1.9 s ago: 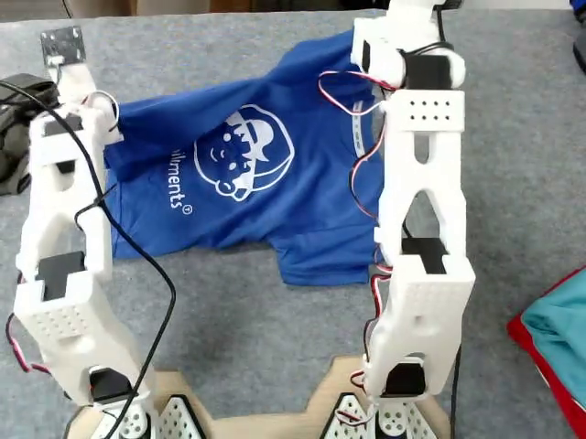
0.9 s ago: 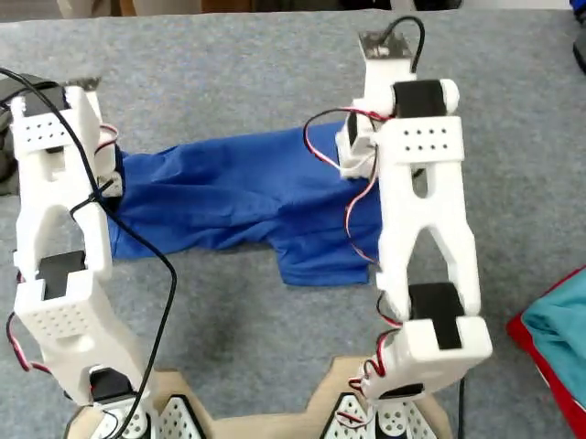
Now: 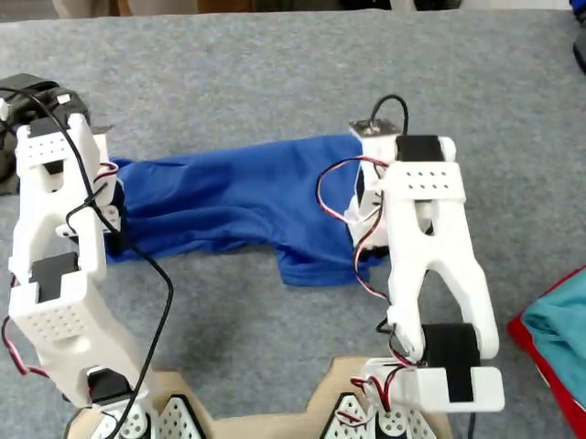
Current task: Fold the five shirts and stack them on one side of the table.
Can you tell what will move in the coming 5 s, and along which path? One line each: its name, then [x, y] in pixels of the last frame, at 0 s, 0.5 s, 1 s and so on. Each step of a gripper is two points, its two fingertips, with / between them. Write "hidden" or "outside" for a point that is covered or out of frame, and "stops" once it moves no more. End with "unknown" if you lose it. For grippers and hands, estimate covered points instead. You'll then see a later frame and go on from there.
blue T-shirt: [265, 205] [263, 206] [261, 207] [260, 208] [260, 208] [260, 208] [261, 209] [261, 210] [260, 207] [257, 198] [257, 191]
left gripper: [114, 254]/[118, 252] [115, 263]/[121, 260] [102, 250]/[115, 243] [103, 225]/[125, 216] [111, 219]/[137, 211] [112, 221]/[137, 213] [112, 221]/[137, 213] [106, 203]/[133, 193] [113, 173]/[134, 166] [126, 166]/[135, 163] [128, 162]/[133, 160]
right gripper: [375, 257]/[379, 257] [378, 264]/[388, 263] [373, 249]/[390, 246] [328, 236]/[348, 230] [296, 241]/[315, 234] [295, 244]/[313, 238] [303, 257]/[318, 252] [314, 228]/[329, 223] [329, 174]/[345, 169] [339, 157]/[349, 155] [353, 148]/[359, 147]

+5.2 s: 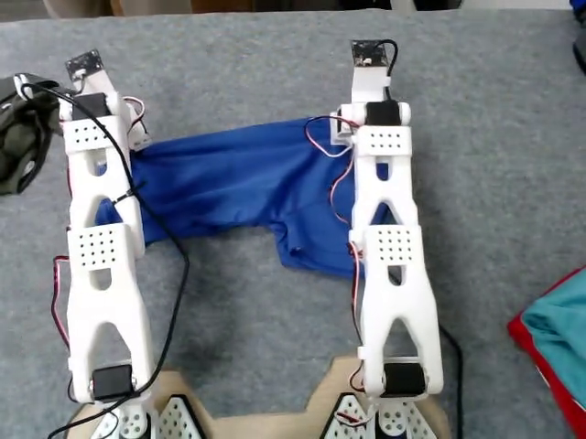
left gripper: [126, 160]/[131, 158] [107, 197]/[119, 191] [88, 235]/[107, 223] [73, 274]/[97, 259] [71, 312]/[93, 300] [71, 307]/[92, 294] [71, 306]/[92, 293] [71, 307]/[92, 294] [72, 308]/[92, 295] [73, 309]/[94, 297] [73, 311]/[95, 299]
right gripper: [359, 146]/[364, 146] [361, 187]/[370, 181] [363, 229]/[375, 215] [361, 268]/[375, 249] [346, 295]/[357, 275] [345, 297]/[355, 279] [346, 284]/[353, 271] [346, 258]/[356, 243] [346, 242]/[358, 224] [347, 266]/[358, 247] [348, 284]/[358, 267]

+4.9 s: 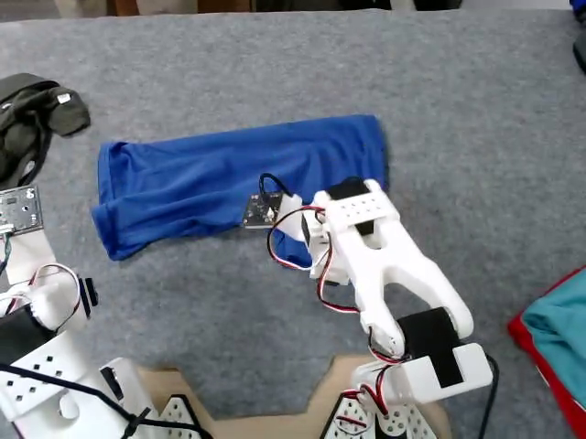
blue T-shirt: [255, 187] [255, 187] [251, 187] [240, 181] [236, 179] [236, 179] stops
right gripper: [348, 284]/[358, 266] [350, 280]/[356, 271] [350, 252]/[354, 247] [341, 193]/[345, 187] [335, 158]/[339, 152] [339, 167]/[344, 158] [336, 196]/[345, 184] [337, 189]/[342, 181] [329, 152]/[333, 145] [315, 139]/[320, 131] [304, 140]/[311, 127]

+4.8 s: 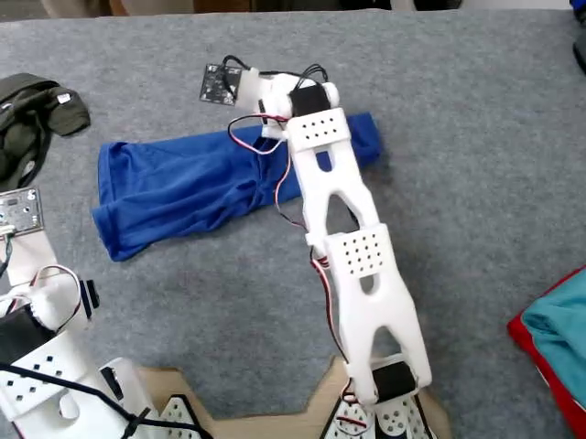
blue T-shirt: [231, 177] [234, 177] [234, 177] [234, 177] [232, 178] [229, 178] [220, 179] [173, 182] [178, 179] [210, 173] [232, 169]
left gripper: [74, 312]/[96, 301] [75, 314]/[98, 304] [67, 284]/[90, 264] [81, 219]/[110, 210] [88, 211]/[108, 204] [95, 203]/[107, 199] [94, 196]/[98, 194] [47, 193]/[52, 190] [95, 175]/[100, 174] [199, 160]/[204, 160] [280, 158]/[284, 158]
right gripper: [299, 134]/[303, 124] [313, 149]/[322, 130] [373, 151]/[387, 135] [446, 164]/[464, 155] [443, 166]/[462, 159] [440, 168]/[459, 164] [438, 170]/[457, 168] [440, 168]/[459, 167] [455, 171]/[474, 170] [478, 189]/[497, 188] [492, 206]/[512, 204]

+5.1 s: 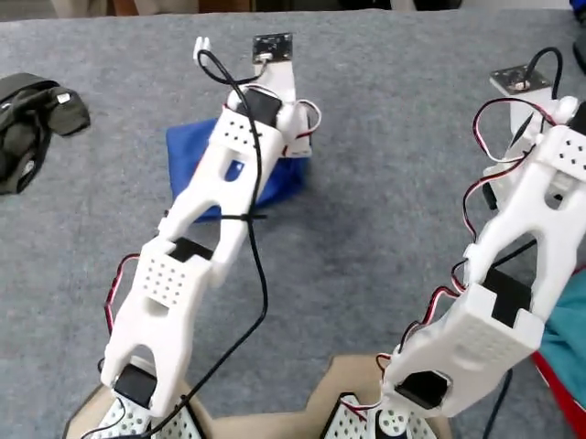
blue T-shirt: [235, 168] [235, 170] [238, 168] [240, 172] [243, 177] [243, 177] [244, 177] [244, 177] [244, 179] stops
left gripper: [291, 159]/[296, 159] [288, 160]/[312, 151] [231, 125]/[255, 113] [273, 172]/[288, 166] [316, 219]/[322, 218] [285, 168]/[302, 161] [268, 163]/[287, 155] [263, 159]/[277, 151] [271, 195]/[280, 192] [286, 230]/[295, 228] [190, 145]/[201, 142]
right gripper: [493, 207]/[512, 205] [493, 207]/[512, 205] [429, 210]/[449, 205] [441, 214]/[461, 209] [453, 219]/[472, 213] [453, 218]/[472, 212] [451, 224]/[470, 218] [448, 230]/[467, 225] [446, 225]/[466, 220] [443, 211]/[462, 206] [376, 190]/[396, 182]

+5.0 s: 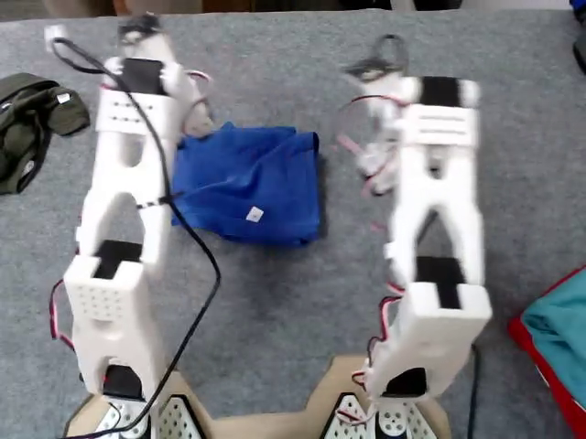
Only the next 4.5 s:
left gripper: [190, 145]/[201, 142] [184, 163]/[192, 160] [174, 165]/[181, 162] [169, 170]/[176, 166] [168, 176]/[176, 173] [159, 184]/[168, 180] [148, 191]/[157, 187] [137, 199]/[147, 195] [157, 199]/[166, 195] [185, 197]/[193, 193]
right gripper: [376, 190]/[396, 182] [287, 217]/[307, 207] [291, 234]/[305, 226] [289, 220]/[301, 212] [283, 184]/[293, 176] [283, 175]/[293, 167] [285, 172]/[294, 165] [286, 170]/[296, 163] [291, 164]/[300, 158] [296, 158]/[305, 152]

